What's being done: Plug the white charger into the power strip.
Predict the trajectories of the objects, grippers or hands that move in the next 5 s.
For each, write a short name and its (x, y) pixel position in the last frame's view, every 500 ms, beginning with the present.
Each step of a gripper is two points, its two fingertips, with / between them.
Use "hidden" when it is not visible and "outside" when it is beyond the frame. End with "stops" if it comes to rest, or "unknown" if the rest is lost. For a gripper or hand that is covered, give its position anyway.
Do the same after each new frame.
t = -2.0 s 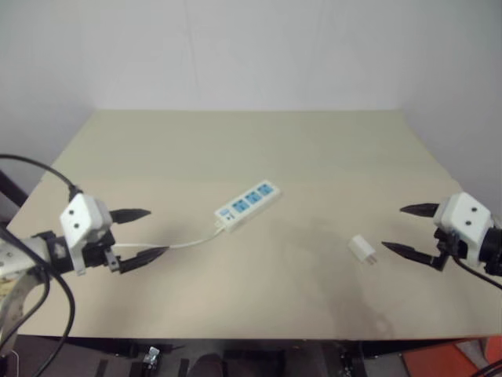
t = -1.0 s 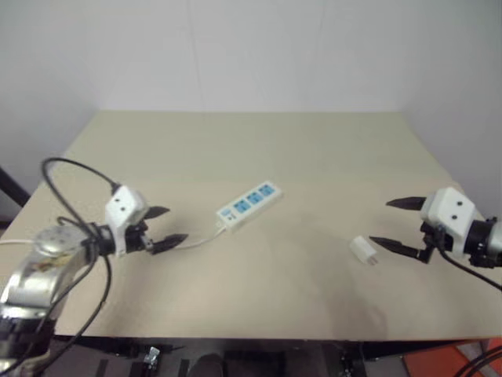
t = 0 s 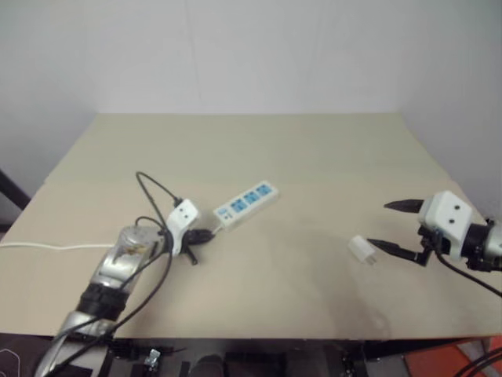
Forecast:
white power strip with blue sockets: (246, 206) (243, 231) (242, 231) (246, 229) (252, 237) (264, 254) (268, 262) (271, 268) stops
left gripper: (213, 232)/(215, 236) (199, 254)/(207, 282) (217, 231)/(234, 256) (224, 229)/(241, 251) (228, 234)/(245, 257) (235, 244)/(246, 273) (240, 249)/(247, 281) (245, 252)/(248, 285) stops
right gripper: (384, 206)/(366, 240) (381, 204)/(364, 238) (376, 207)/(361, 240) (373, 205)/(357, 240) (372, 200)/(356, 235) (372, 195)/(356, 230) (358, 195)/(337, 219) (363, 209)/(352, 220) (362, 233)/(354, 243) (357, 241)/(348, 253) (354, 243)/(347, 253)

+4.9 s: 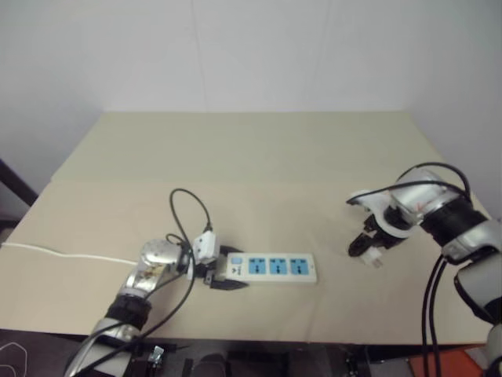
white charger: (369, 251) (354, 239) (305, 225) (265, 240) (255, 249) (254, 250) (251, 249) (246, 251) (246, 251) (248, 253) (249, 254)
right gripper: (357, 245)/(349, 255) (342, 234)/(337, 242) (296, 217)/(292, 227) (258, 231)/(254, 244) (248, 239)/(244, 253) (247, 241)/(243, 254) (244, 240)/(240, 253) (239, 242)/(235, 255) (239, 243)/(235, 255) (241, 244)/(237, 256) (242, 245)/(238, 258)

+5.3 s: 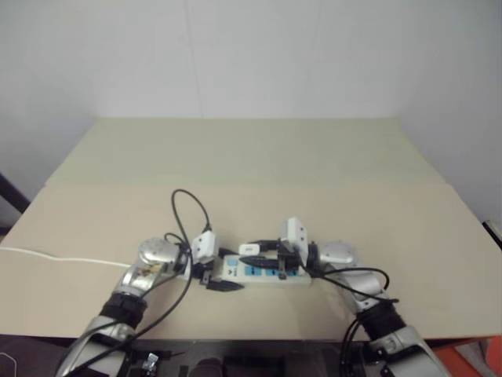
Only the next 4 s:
left gripper: (239, 254)/(245, 287) (238, 255)/(243, 287) (238, 255)/(244, 287) (237, 256)/(243, 288) (236, 256)/(242, 288) (230, 254)/(235, 287) (209, 247)/(212, 281) (187, 239)/(188, 276) (177, 235)/(177, 273)
right gripper: (242, 246)/(238, 259) (243, 246)/(239, 260) (246, 249)/(242, 262) (247, 248)/(243, 264) (247, 247)/(243, 265) (258, 242)/(254, 266) (299, 233)/(295, 260) (341, 224)/(335, 254) (359, 221)/(354, 254)

